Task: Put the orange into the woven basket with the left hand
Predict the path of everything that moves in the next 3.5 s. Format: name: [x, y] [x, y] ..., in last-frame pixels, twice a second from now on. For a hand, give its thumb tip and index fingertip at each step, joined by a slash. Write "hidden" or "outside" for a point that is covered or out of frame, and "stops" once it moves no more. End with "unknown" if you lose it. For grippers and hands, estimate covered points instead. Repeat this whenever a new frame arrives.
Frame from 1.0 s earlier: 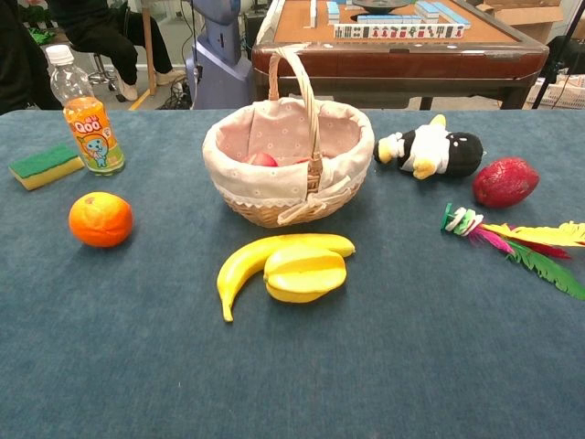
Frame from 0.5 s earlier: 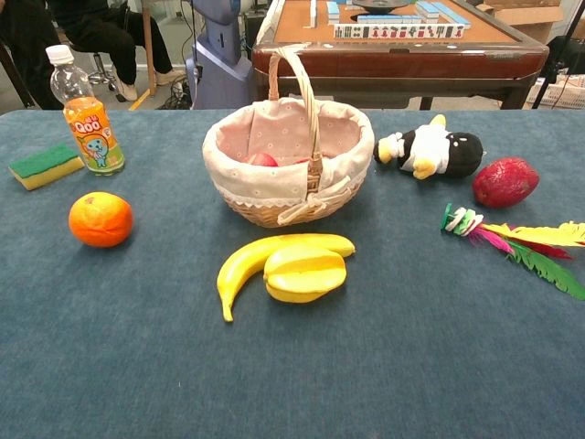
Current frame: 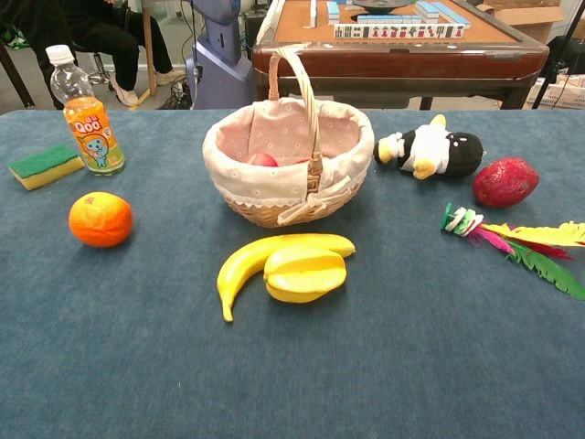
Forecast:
orange: [101, 219] [101, 219] [101, 219] [102, 203] [119, 125] [170, 102] [218, 112] [261, 150]
left robot hand: outside [29, 224]/[84, 140] [70, 239]/[114, 177] [93, 228]/[120, 179] [119, 155]/[134, 100] [172, 130]/[180, 75] [220, 138]/[228, 82] [202, 144]/[210, 60]

